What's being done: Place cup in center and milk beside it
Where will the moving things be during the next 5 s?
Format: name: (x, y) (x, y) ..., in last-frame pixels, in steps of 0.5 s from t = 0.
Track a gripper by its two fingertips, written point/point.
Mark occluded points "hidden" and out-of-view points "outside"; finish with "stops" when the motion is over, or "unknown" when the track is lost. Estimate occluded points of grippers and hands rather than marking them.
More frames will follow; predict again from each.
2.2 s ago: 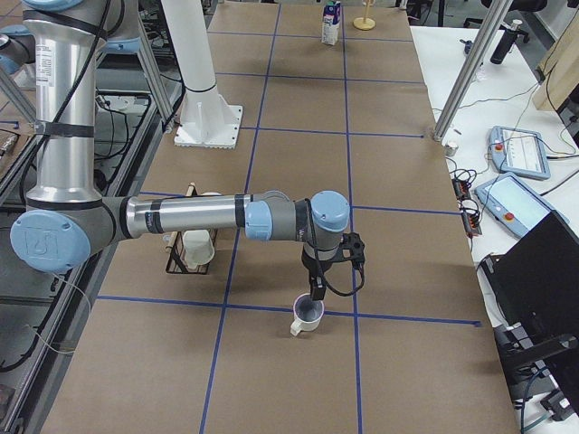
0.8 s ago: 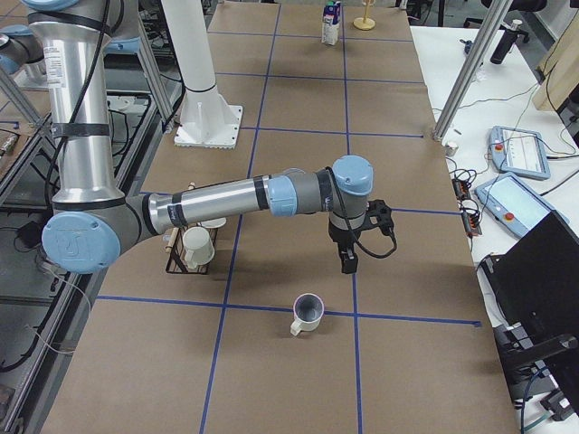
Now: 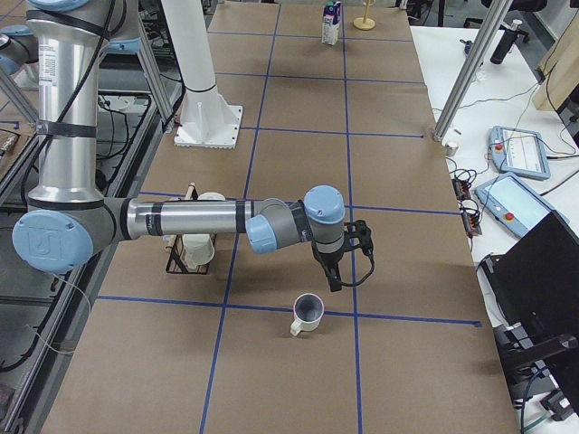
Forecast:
white mug with dark interior: (308, 314) (307, 316) (306, 318) (311, 302) (332, 236) (353, 170) (339, 140) (312, 125) (310, 124) stops
right gripper: (336, 291)/(335, 286) (325, 297)/(324, 292) (315, 304)/(314, 298) (313, 292)/(312, 285) (333, 227)/(332, 222) (354, 163)/(352, 159) (340, 131)/(339, 128) (313, 114)/(314, 110) (310, 112)/(311, 109) (308, 111)/(309, 107) (328, 126)/(330, 122)

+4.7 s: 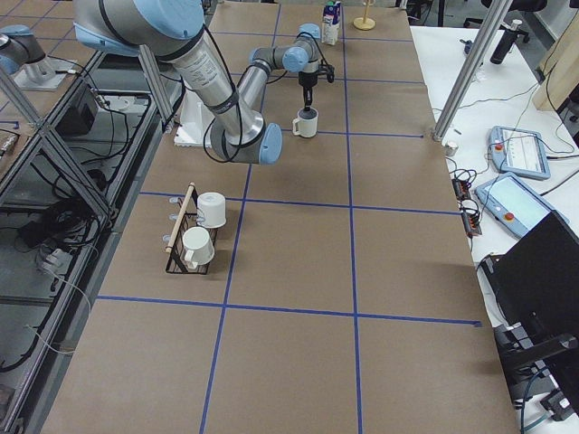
right gripper: (308, 110)/(308, 107) (337, 133)/(340, 129) (366, 157)/(372, 152) (396, 180)/(403, 174) (362, 265)/(368, 260) (346, 302)/(351, 296) (341, 307)/(347, 302) (337, 312)/(343, 307) stops

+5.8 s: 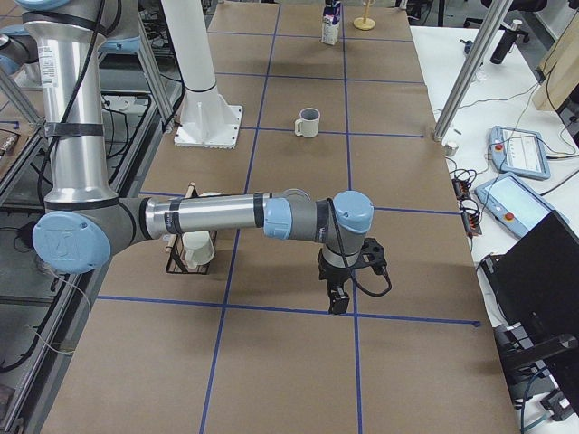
blue and white milk carton: (331, 24) (332, 22) (332, 23) (326, 44) (319, 66) (314, 83) (312, 91) (310, 99) stops
left gripper: (331, 7)/(331, 4) (333, 6)/(333, 2) (333, 6)/(333, 3) (327, 27)/(327, 23) (321, 48)/(321, 44) (316, 65)/(316, 61) (314, 74)/(314, 70) (311, 84)/(311, 79) (317, 74)/(317, 69) (322, 65)/(322, 60) outside

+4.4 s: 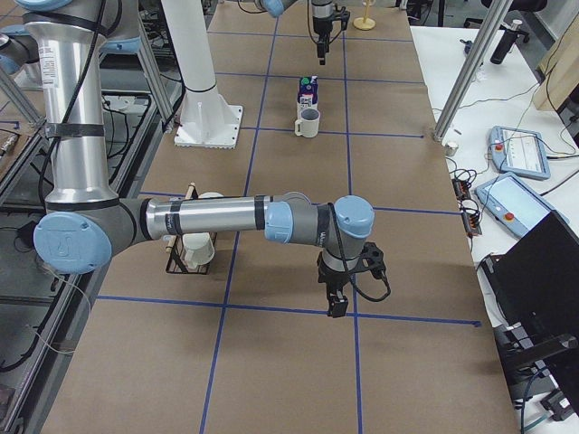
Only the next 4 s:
right gripper: (337, 317)/(341, 312) (333, 321)/(338, 315) (329, 324)/(334, 317) (325, 325)/(328, 319) (323, 325)/(327, 319) stops

